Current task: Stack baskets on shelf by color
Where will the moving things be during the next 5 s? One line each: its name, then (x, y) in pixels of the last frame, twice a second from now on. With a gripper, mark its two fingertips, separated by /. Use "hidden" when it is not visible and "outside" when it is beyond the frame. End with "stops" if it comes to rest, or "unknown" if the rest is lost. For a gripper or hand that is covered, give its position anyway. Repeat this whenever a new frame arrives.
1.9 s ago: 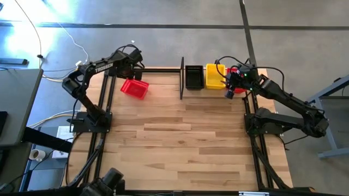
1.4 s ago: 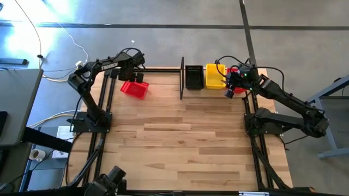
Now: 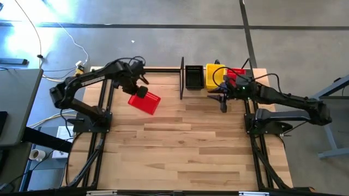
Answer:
red plastic basket: (145, 102) (152, 126) (157, 141) (162, 147) (165, 147) (168, 145) (172, 143) (178, 140) (188, 136) (204, 118) (223, 91)
robot's left gripper: (134, 95)/(134, 95) (143, 117)/(143, 117) (150, 130)/(150, 130) (151, 139)/(151, 139) (155, 139)/(155, 139) (158, 138)/(158, 138) (164, 137)/(164, 137) (165, 132)/(167, 133) (173, 118)/(175, 120) (173, 112)/(175, 114) (173, 105)/(175, 106)
robot's right gripper: (207, 96)/(208, 92) (204, 105)/(203, 102) (202, 121)/(201, 118) (196, 140)/(194, 136) (185, 146)/(183, 143) (185, 154)/(180, 150) (185, 152)/(183, 149) (185, 150)/(185, 150) (191, 148)/(191, 148) (203, 134)/(203, 134) (218, 106)/(218, 106)

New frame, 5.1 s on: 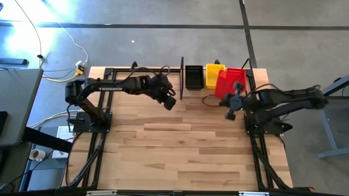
red plastic basket: (227, 85) (238, 73) (237, 77) (239, 76) (238, 76) stops
robot's right gripper: (221, 100)/(221, 100) (234, 87)/(234, 87) (235, 89)/(235, 89) (237, 88)/(237, 88) (236, 88)/(236, 88) (235, 89)/(235, 89) (236, 89)/(236, 89) (235, 88)/(235, 88) (236, 88)/(236, 85) (236, 89)/(237, 85) (232, 93)/(233, 90)

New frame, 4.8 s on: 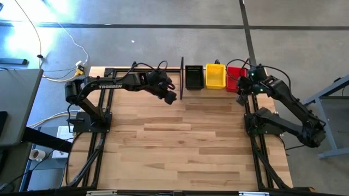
robot's left gripper: (174, 98)/(176, 99) (175, 97)/(177, 98) (175, 97)/(177, 98) (175, 98)/(177, 99) (174, 92)/(175, 94) (161, 105)/(161, 108) (147, 115)/(147, 118) (141, 117)/(141, 120) stops
robot's right gripper: (234, 91)/(235, 88) (232, 95)/(234, 92) (234, 93)/(236, 91) (234, 94)/(236, 91) (223, 81)/(224, 79) (213, 80)/(215, 78) (210, 87)/(211, 85) (210, 85)/(210, 83) (241, 85)/(239, 82) (241, 81)/(242, 78) (230, 90)/(232, 87)

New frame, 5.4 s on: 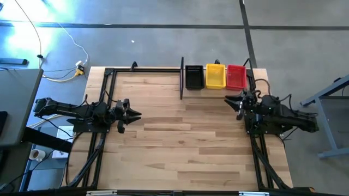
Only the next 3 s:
robot's right gripper: (224, 99)/(225, 97) (219, 104)/(220, 101) stops

